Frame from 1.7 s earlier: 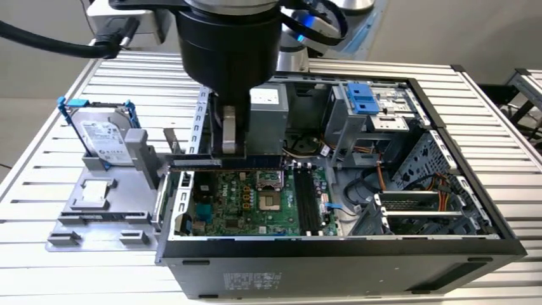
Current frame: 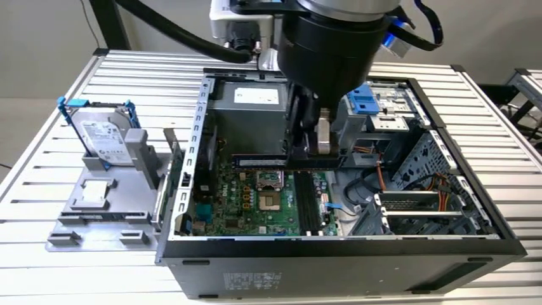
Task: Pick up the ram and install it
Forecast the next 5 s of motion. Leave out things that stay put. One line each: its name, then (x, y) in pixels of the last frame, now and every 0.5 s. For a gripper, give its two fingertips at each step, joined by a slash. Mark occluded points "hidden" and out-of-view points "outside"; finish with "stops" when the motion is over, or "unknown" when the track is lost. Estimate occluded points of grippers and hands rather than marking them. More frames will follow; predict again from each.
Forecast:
dark RAM stick: (287, 162) (302, 162) (316, 162) (327, 162) (338, 162) (349, 162) (360, 163) (359, 159) (358, 155) (357, 151) (356, 147)
gripper: (294, 162)/(294, 162) (309, 162)/(309, 162) (322, 162)/(322, 162) (334, 162)/(334, 162) (345, 162)/(345, 162) (357, 162)/(357, 162) (365, 162)/(365, 162) (367, 163)/(367, 163) (367, 162)/(367, 162) (364, 155)/(364, 155) (361, 147)/(361, 147)

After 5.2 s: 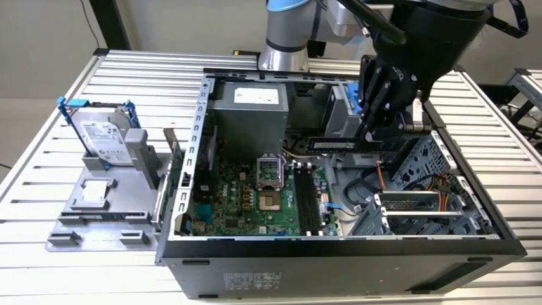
dark RAM stick: (356, 146) (355, 141) (355, 136) (355, 131) (353, 127) (353, 123) (352, 120) (352, 118) stops
gripper: (361, 145)/(361, 145) (359, 141)/(359, 141) (358, 136)/(358, 136) (357, 130)/(357, 130) (357, 127)/(357, 127) (356, 125)/(356, 125) (354, 121)/(354, 121) (353, 118)/(353, 118) stops

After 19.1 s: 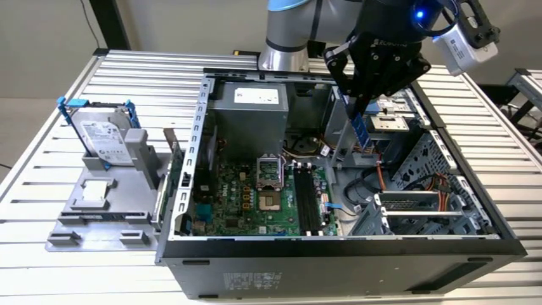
dark RAM stick: (356, 118) (355, 119) (355, 120) (354, 122) (353, 123) (352, 125) (351, 127) (350, 130) (349, 132) (349, 135) (348, 138)
gripper: (353, 115)/(353, 115) (353, 116)/(353, 116) (352, 117)/(352, 117) (352, 119)/(352, 119) (351, 121)/(351, 121) (350, 123)/(350, 123) (349, 125)/(349, 125) (348, 127)/(348, 127) (348, 129)/(348, 129) stops

